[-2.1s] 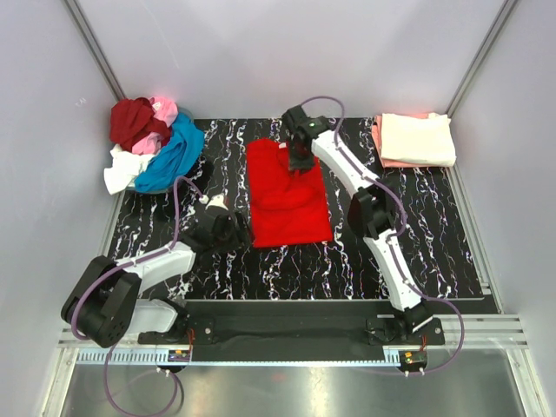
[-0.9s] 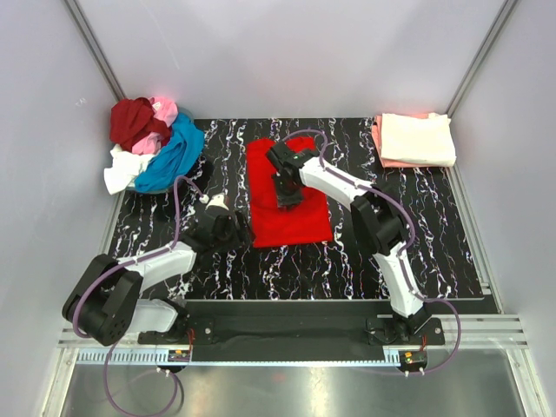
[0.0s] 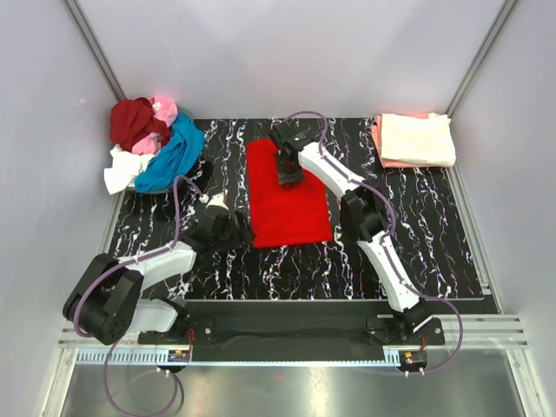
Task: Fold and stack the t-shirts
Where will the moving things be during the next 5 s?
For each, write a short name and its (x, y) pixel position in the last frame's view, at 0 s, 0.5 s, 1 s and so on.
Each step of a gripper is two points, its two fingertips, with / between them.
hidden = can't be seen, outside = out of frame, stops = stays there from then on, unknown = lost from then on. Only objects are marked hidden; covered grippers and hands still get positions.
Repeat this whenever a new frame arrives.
bright red t-shirt: (288, 193) (288, 193) (288, 193) (288, 193) (288, 193) (288, 193) (288, 194) (289, 202) (301, 229) (305, 233) (304, 223)
left gripper: (244, 245)/(255, 238) (244, 248)/(255, 241) (253, 252)/(264, 244) (257, 253)/(266, 246) (258, 252)/(267, 246) (259, 251)/(266, 246) (260, 250)/(263, 245) (261, 253)/(265, 248) (259, 284)/(263, 279) (263, 275)/(267, 271) (262, 236)/(264, 232)
right gripper: (285, 187)/(294, 186) (310, 186)/(332, 188) (324, 228)/(337, 236) (325, 235)/(335, 240) (326, 239)/(332, 242) (327, 240)/(330, 242) (327, 241)/(331, 242) (332, 246)/(334, 248) (342, 271)/(344, 274) (346, 269)/(349, 273) (346, 242)/(349, 246)

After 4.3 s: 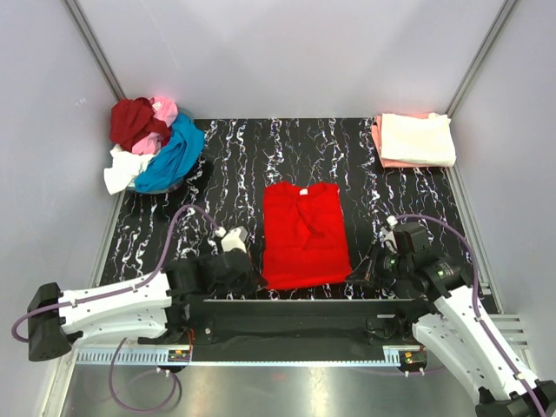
bright red t-shirt: (305, 236) (304, 226) (306, 218) (304, 212) (303, 211) (302, 211) (310, 204) (341, 175) (369, 156) (387, 141) (399, 128)
left gripper: (263, 288)/(268, 283) (262, 249)/(265, 245) (265, 204)/(268, 201) (264, 188)/(281, 182) (250, 216)/(265, 210) (239, 252)/(250, 245) (234, 259)/(244, 251) (233, 257)/(242, 250) stops
right gripper: (346, 278)/(349, 281) (346, 252)/(349, 256) (347, 207)/(351, 210) (339, 184)/(352, 195) (334, 194)/(349, 205) (327, 197)/(340, 205) (334, 192)/(338, 193) (360, 154)/(364, 156) (384, 133)/(389, 136) (399, 118)/(404, 121) (413, 109)/(418, 112)

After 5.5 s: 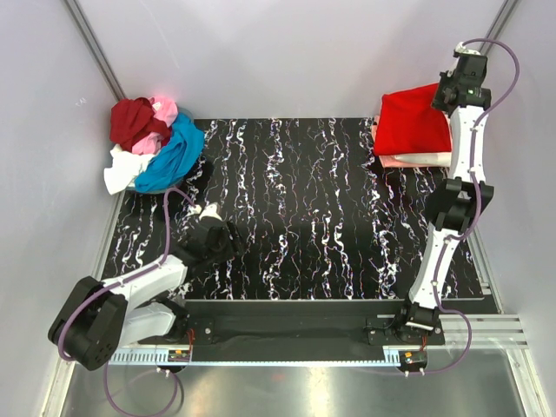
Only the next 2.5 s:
bright red t-shirt: (413, 122) (423, 133) stops
right gripper: (433, 105)/(438, 109) (433, 107)/(455, 119) (430, 101)/(454, 115) (360, 153)/(374, 176) (273, 232)/(274, 267) (277, 240)/(277, 274)

